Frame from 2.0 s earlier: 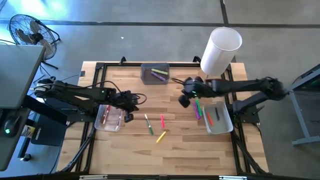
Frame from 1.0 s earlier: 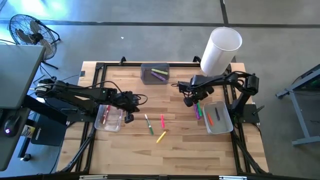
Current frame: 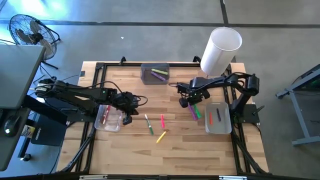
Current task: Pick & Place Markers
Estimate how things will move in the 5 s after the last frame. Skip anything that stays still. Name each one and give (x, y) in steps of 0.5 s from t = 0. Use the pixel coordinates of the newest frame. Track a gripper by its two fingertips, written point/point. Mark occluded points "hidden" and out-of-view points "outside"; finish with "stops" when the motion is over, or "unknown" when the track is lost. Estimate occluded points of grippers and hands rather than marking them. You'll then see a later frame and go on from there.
green highlighter: (196, 110) (180, 100) (166, 90) (156, 79) (149, 73) (148, 74) stops
purple highlighter: (192, 112) (185, 115) (178, 118) (172, 120) (170, 121) (171, 120) (173, 120) (174, 119) (177, 118) (182, 116) (186, 115)
robot's left gripper: (138, 114)/(138, 114) (138, 115)/(138, 115) (135, 115)/(135, 115) (136, 110)/(136, 110) (136, 108)/(136, 108) (136, 109)/(136, 109) (140, 100)/(142, 104) (149, 100)/(150, 106) (159, 115)/(161, 121) (162, 133)/(165, 138) (159, 134)/(162, 138)
robot's right gripper: (193, 104)/(194, 104) (184, 97)/(186, 97) (159, 78)/(160, 78) (149, 68)/(150, 67) (148, 71)/(150, 68) (156, 78)/(159, 75) (168, 92)/(168, 91) (187, 95)/(187, 95) (199, 97)/(199, 97) stops

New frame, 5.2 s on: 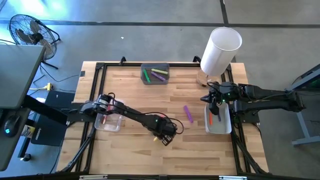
purple highlighter: (188, 114) (191, 112) (197, 111) (199, 110) stops
yellow marker: (159, 136) (163, 132) hidden (154, 96) (159, 96) (158, 93) (158, 91) (165, 91) (171, 91) hidden (213, 123)
robot's left gripper: (160, 136)/(160, 137) (167, 133)/(168, 133) (149, 105)/(150, 106) (158, 95)/(158, 96) (159, 93)/(159, 94) (158, 90)/(158, 91) (158, 90)/(158, 91) (158, 88)/(158, 91) (157, 84)/(158, 87) (151, 85)/(152, 88) (149, 89)/(149, 91)
robot's right gripper: (200, 99)/(200, 99) (199, 99)/(199, 99) (198, 99)/(198, 99) (186, 100)/(186, 100) (165, 95)/(165, 94) (154, 96)/(156, 91) (154, 93)/(154, 92) (154, 94)/(155, 92) (159, 96)/(159, 95) (192, 97)/(193, 97) (213, 120)/(214, 120)

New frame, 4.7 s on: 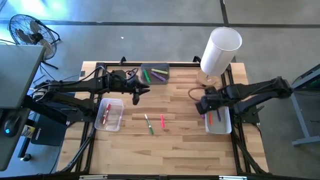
white marker with green cap: (149, 125) (149, 125) (149, 125) (149, 125) (149, 125) (149, 125) (149, 125) (151, 123) (143, 116) (129, 105) hidden
robot's left gripper: (150, 87)/(150, 90) (149, 89)/(149, 92) (149, 90)/(149, 92) (148, 94)/(148, 98) (149, 103)/(146, 110) (152, 118)/(149, 122) (150, 121)/(146, 124) (147, 123)/(147, 123) (152, 116)/(152, 117) (135, 107)/(135, 108) (114, 110)/(114, 110)
robot's right gripper: (204, 107)/(206, 107) (213, 124)/(214, 124) (212, 124)/(216, 123) (210, 119)/(214, 118) (206, 107)/(209, 106) (208, 107)/(211, 105) (208, 107)/(211, 105) (208, 105)/(210, 103) (205, 98)/(208, 96) (196, 101)/(199, 97) (187, 103)/(189, 100)

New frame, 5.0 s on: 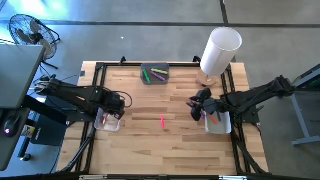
pink marker: (162, 121) (162, 121) (162, 121) (162, 121) (162, 121) (162, 121) (162, 121) (166, 121) (179, 122) (213, 118) (213, 118)
robot's left gripper: (114, 110)/(114, 110) (111, 117)/(113, 119) (114, 114)/(119, 117) (141, 116)/(141, 117) (140, 122)/(140, 122) (131, 120)/(131, 120) (129, 121)/(129, 121) (129, 121)/(129, 121) (130, 121)/(130, 121) (134, 115)/(134, 115) (136, 107)/(136, 107)
robot's right gripper: (187, 103)/(189, 100) (181, 105)/(183, 101) (181, 105)/(183, 101) (180, 106)/(182, 102) (168, 107)/(170, 104) (159, 115)/(164, 112) (160, 121)/(165, 118) (165, 122)/(166, 122) (176, 120)/(176, 120) (211, 114)/(212, 114) (212, 115)/(216, 115)

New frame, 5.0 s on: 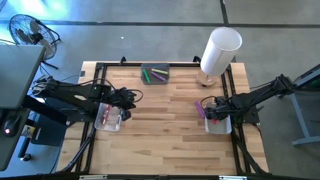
purple highlighter: (199, 110) (199, 110) (199, 110) (199, 110) (199, 110) (199, 110) (199, 110) (199, 110) (199, 109) (196, 106) (181, 92)
robot's left gripper: (136, 107)/(136, 107) (135, 107)/(135, 107) (135, 102)/(135, 102) (129, 102)/(129, 102) (126, 103)/(126, 103) stops
robot's right gripper: (212, 115)/(216, 115) (210, 111)/(213, 110) (204, 97)/(205, 96) (198, 98)/(198, 98) (190, 103)/(190, 103) (193, 101)/(193, 101) (193, 100)/(197, 97) (195, 104)/(199, 101) (196, 107)/(199, 104) (195, 102)/(197, 101) (177, 77)/(178, 77)

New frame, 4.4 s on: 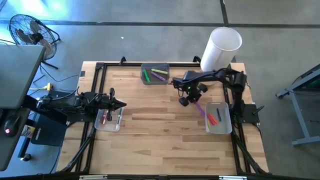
purple highlighter: (199, 109) (184, 95) (168, 81) (153, 67) (156, 71) (159, 76) stops
robot's right gripper: (195, 103)/(197, 102) (185, 87)/(187, 86) (156, 60)/(157, 59) (152, 64)/(154, 63) (152, 65)/(155, 63) (150, 64)/(152, 63) (159, 81)/(159, 81) (167, 96)/(167, 96) (187, 101)/(187, 101) (200, 100)/(200, 100) (202, 104)/(202, 104)

